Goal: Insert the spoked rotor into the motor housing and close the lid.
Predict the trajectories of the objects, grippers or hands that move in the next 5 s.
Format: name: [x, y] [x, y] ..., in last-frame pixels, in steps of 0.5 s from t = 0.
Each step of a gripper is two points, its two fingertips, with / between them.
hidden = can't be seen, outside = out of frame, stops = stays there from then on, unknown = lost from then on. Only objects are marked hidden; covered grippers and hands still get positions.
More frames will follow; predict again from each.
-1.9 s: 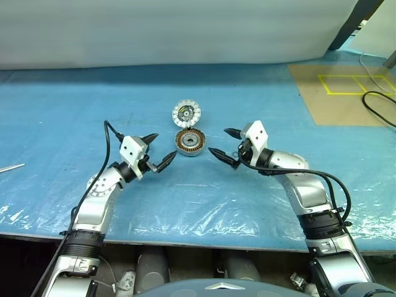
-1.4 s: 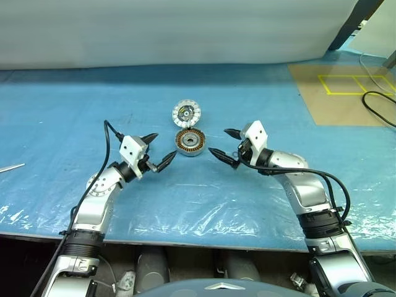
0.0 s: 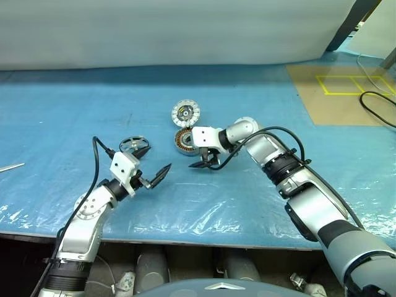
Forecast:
motor housing with copper windings: [190, 142] [189, 142] [189, 142] [189, 142] [187, 150] [184, 166] [184, 172] stops
round silver motor lid: [186, 114] [186, 114] [186, 114] [186, 114] [179, 120] [178, 134] [179, 139] stops
small metal washer: [235, 154] [235, 154] [235, 154] [235, 154] [235, 154] hidden [236, 155] [236, 155] [236, 154] [235, 154] [215, 160]
left gripper: [151, 147]/[171, 163] [153, 147]/[174, 163] [155, 147]/[176, 163] [157, 147]/[178, 163] [158, 146]/[177, 162] [157, 151]/[177, 169] [162, 150]/[182, 170] [165, 149]/[185, 168] [166, 150]/[185, 169] [165, 153]/[184, 171] [159, 154]/[178, 172]
right gripper: [187, 143]/[188, 166] [187, 142]/[185, 165] [187, 141]/[186, 161] [189, 142]/[190, 155] [187, 151]/[192, 163] [185, 165]/[189, 183] [188, 145]/[187, 166] [202, 134]/[198, 151] [220, 144]/[218, 153] [233, 152]/[233, 155] [214, 158]/[213, 161]

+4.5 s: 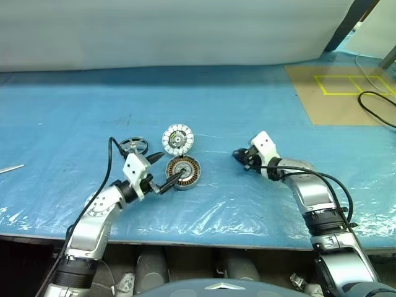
small metal washer: [235, 154] [215, 160] [195, 166] [183, 169] [183, 168] [183, 168] hidden hidden [184, 168] stops
left gripper: [165, 153]/[184, 171] [159, 154]/[178, 172] [153, 155]/[172, 174] [149, 155]/[168, 173] [150, 153]/[169, 171] [150, 151]/[169, 169] [150, 150]/[170, 168] [145, 140]/[164, 157] [136, 121]/[151, 137] [133, 120]/[143, 133] [134, 125]/[144, 140]
right gripper: [233, 152]/[233, 155] [214, 158]/[213, 161] [194, 163]/[193, 167] [182, 165]/[180, 169] [179, 159]/[178, 162] [178, 158]/[177, 161] [177, 164]/[176, 167] [179, 158]/[178, 161] [186, 149]/[186, 152] [187, 153]/[187, 155] [186, 155]/[186, 157]

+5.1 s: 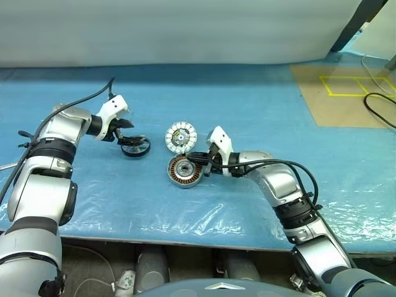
left gripper: [134, 126]/[145, 142] [135, 132]/[145, 147] [136, 139]/[146, 152] [137, 136]/[146, 148] [128, 125]/[138, 141] [131, 128]/[137, 146] [132, 133]/[136, 151] [132, 137]/[135, 156] [134, 138]/[137, 159] [136, 139]/[138, 160] [138, 140]/[139, 161]

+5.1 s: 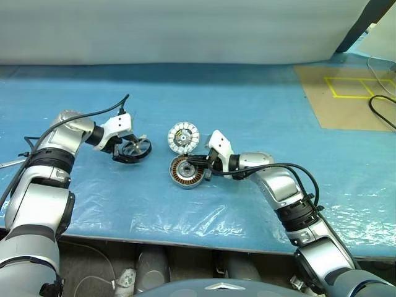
spoked rotor: [137, 149] [137, 149] [136, 149] [137, 149] [136, 150] [148, 153] [169, 157] [185, 160] [184, 162] [183, 165] [185, 166]
left gripper: [138, 140]/[139, 161] [136, 139]/[139, 158] [133, 138]/[137, 155] [133, 138]/[136, 153] [135, 143]/[137, 153] [147, 146]/[148, 156] [168, 150]/[168, 160] [184, 153]/[184, 163] [183, 155]/[183, 165] [181, 157]/[181, 168] [187, 154]/[190, 169]
right gripper: [187, 158]/[186, 161] [187, 159]/[186, 161] [187, 160]/[186, 162] [187, 160]/[186, 163] [187, 160]/[186, 162] [193, 159]/[193, 162] [204, 158]/[204, 161] [213, 158]/[213, 161] [213, 163]/[212, 166] stops

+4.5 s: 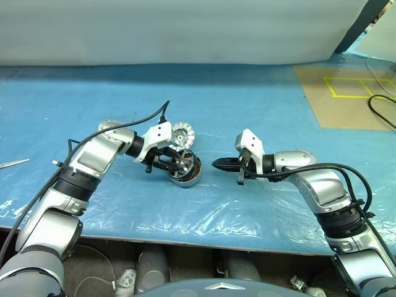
motor housing with copper windings: [185, 170] [186, 170] [188, 171] [189, 171] [189, 171] [189, 172] [189, 172] [191, 172] [193, 172] [195, 173] [197, 173]
round silver motor lid: [179, 137] [183, 137] [186, 137] [187, 137] [187, 138] [187, 139] [187, 139] [188, 139] [193, 139] [201, 140] [209, 141]
spoked rotor: [183, 165] [185, 166] [187, 168] [189, 169] [189, 169] [189, 170] [189, 170] [191, 170] [193, 170] [195, 171] [197, 171]
left gripper: [181, 157]/[181, 168] [187, 154]/[190, 169] [194, 151]/[200, 169] [200, 153]/[205, 163] [196, 159]/[196, 162] [189, 149]/[189, 151] [165, 128]/[165, 131] [174, 139]/[174, 142] [186, 143]/[186, 146] [195, 142]/[195, 144] [203, 140]/[203, 143]
right gripper: [212, 163]/[212, 165] [211, 161]/[210, 164] [210, 159]/[209, 162] [209, 158]/[209, 161] [209, 158]/[209, 161] [208, 156]/[207, 159] [208, 153]/[208, 156] [209, 151]/[209, 153] [213, 149]/[213, 151] [227, 148]/[227, 151] [241, 148]/[241, 150]

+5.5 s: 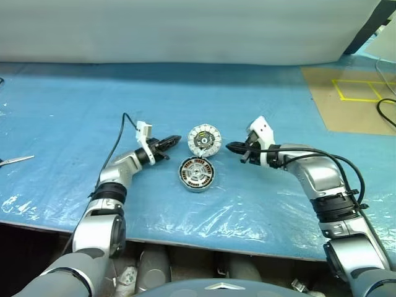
motor housing with copper windings: [197, 174] [194, 174] [191, 173] [189, 174] [190, 174] [190, 174] [192, 174] [193, 175] [191, 175] [189, 175] [187, 175]
round silver motor lid: [204, 140] [201, 140] [186, 139] [177, 141] [178, 141] [180, 141] [190, 153] [196, 171] [194, 171] [191, 171] [190, 171]
left gripper: [181, 136]/[181, 139] [174, 141]/[174, 144] [172, 143]/[172, 146] [174, 140]/[174, 142] [177, 136]/[177, 139] [181, 133]/[181, 136] [196, 144]/[196, 146] [186, 161]/[186, 164] [171, 139]/[171, 142] [165, 166]/[165, 168] [160, 171]/[160, 173]
right gripper: [226, 145]/[226, 147] [200, 148]/[200, 151] [188, 143]/[187, 146] [186, 136]/[185, 138] [194, 123]/[193, 125] [202, 110]/[201, 112] [205, 106]/[204, 109] [209, 107]/[208, 110] [198, 141]/[189, 155] [194, 149]/[185, 172] [190, 149]/[182, 175]

